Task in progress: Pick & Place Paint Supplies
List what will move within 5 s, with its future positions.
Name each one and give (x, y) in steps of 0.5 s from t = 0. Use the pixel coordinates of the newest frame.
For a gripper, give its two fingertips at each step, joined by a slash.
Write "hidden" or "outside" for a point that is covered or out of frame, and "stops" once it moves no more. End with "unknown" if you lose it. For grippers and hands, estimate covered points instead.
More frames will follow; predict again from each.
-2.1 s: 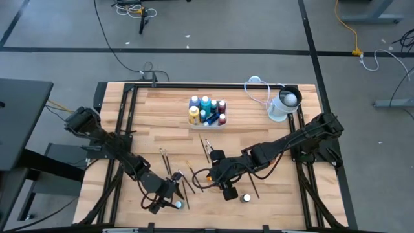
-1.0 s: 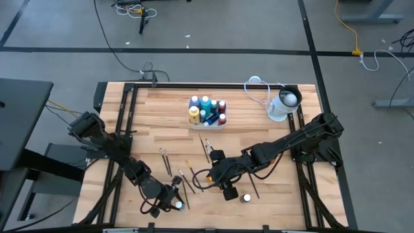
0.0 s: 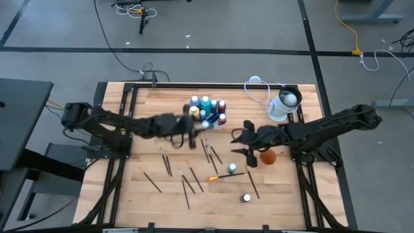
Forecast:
green paint bottle with white cap: (206, 125) (203, 118) (202, 118) (201, 116) (202, 115) (201, 114) (200, 113) (199, 116) (197, 115) hidden hidden
robot's left gripper: (209, 122)/(210, 128) (205, 115)/(207, 120) (202, 114)/(205, 118) (201, 112)/(204, 116) (201, 111)/(204, 116) (204, 114)/(206, 119) (200, 109)/(203, 114) (200, 112)/(203, 117) (199, 108)/(202, 113) (208, 113)/(210, 119) (209, 117)/(211, 124)
robot's right gripper: (231, 151)/(231, 143) (231, 145)/(231, 137) (231, 146)/(230, 138) (230, 146)/(230, 137) (230, 146)/(230, 137) (230, 146)/(230, 137) (230, 146)/(230, 137) (230, 146)/(230, 137) (230, 145)/(230, 137) (231, 150)/(230, 142) (234, 171)/(229, 164)

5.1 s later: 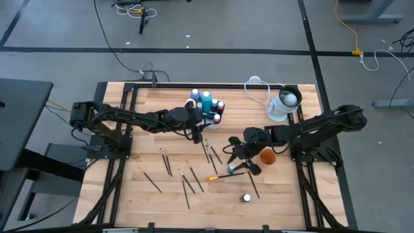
green paint bottle with white cap: (232, 168) (232, 168) (232, 168) (232, 168) (228, 165) (214, 149) (206, 120) (202, 117) stops
robot's left gripper: (209, 117)/(211, 124) (209, 117)/(210, 124) (209, 117)/(210, 124) (209, 117)/(210, 124) (209, 117)/(210, 124) (196, 110)/(198, 115) (183, 102)/(185, 107) (182, 108)/(183, 113) stops
robot's right gripper: (232, 171)/(227, 164) (232, 171)/(227, 165) (232, 171)/(227, 165) (233, 171)/(228, 164) (231, 168)/(228, 164) (214, 150)/(213, 144) (205, 114)/(207, 109) (201, 117)/(204, 113) (198, 116)/(201, 111) (197, 117)/(200, 110) (202, 122)/(204, 114)

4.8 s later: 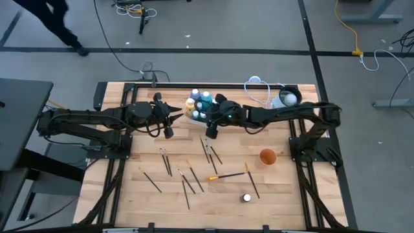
black paint bottle with white cap: (245, 198) (245, 198) (245, 198) (245, 198) (245, 198) (245, 198) (244, 198) (239, 194) (223, 172) (205, 131) (209, 114)
robot's right gripper: (199, 118)/(201, 111) (210, 136)/(210, 127) (229, 181)/(224, 173) (240, 195)/(234, 188) (248, 203)/(242, 198) (249, 203)/(243, 196) (248, 203)/(241, 197) (244, 201)/(240, 197) (222, 174)/(219, 168) (201, 131)/(202, 125) (206, 112)/(208, 108)

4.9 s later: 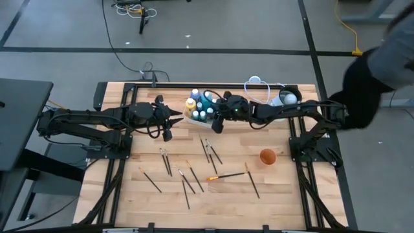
black paintbrush with white tip: (214, 151) (214, 151) (214, 151) (214, 151) (214, 151) (214, 151) (215, 151) (218, 149) (222, 147) (224, 147) (246, 146)
robot's right gripper: (206, 113)/(208, 108) (204, 118)/(206, 113) (205, 117)/(208, 112) (204, 115)/(206, 110) (198, 131)/(200, 123) (209, 146)/(211, 139) (205, 142)/(208, 136) (205, 140)/(208, 135) (207, 138)/(207, 138) (207, 137)/(207, 137) (231, 134)/(231, 134)

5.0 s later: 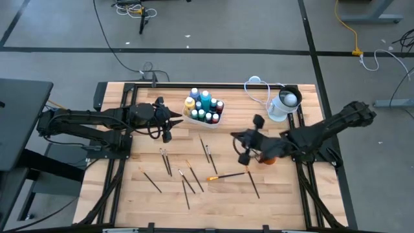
black paintbrush with white tip: (246, 146) (255, 149) (258, 152) (265, 156) hidden hidden hidden hidden hidden hidden hidden
orange cup: (267, 157) (267, 157) (267, 157) (267, 157) (267, 157) (267, 157) (267, 157) (267, 157) (259, 157) (234, 140) hidden
robot's right gripper: (231, 134)/(231, 134) (243, 138)/(243, 138) (250, 143)/(250, 143) (251, 148)/(251, 147) (258, 148)/(258, 144) (255, 165)/(254, 157) (268, 173)/(267, 165) (270, 169)/(269, 161) (259, 167)/(258, 167) (235, 149)/(235, 149) (225, 139)/(225, 139)

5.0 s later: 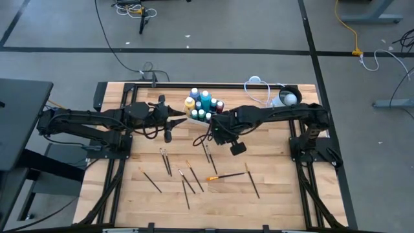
robot's right gripper: (225, 139)/(225, 139) (224, 143)/(224, 143) (224, 144)/(223, 142) (225, 146)/(224, 141) (237, 154)/(237, 148) (247, 160)/(247, 154) (252, 166)/(253, 161) (246, 166)/(247, 162) (246, 166)/(247, 161) (247, 165)/(247, 163) (247, 165)/(247, 165)

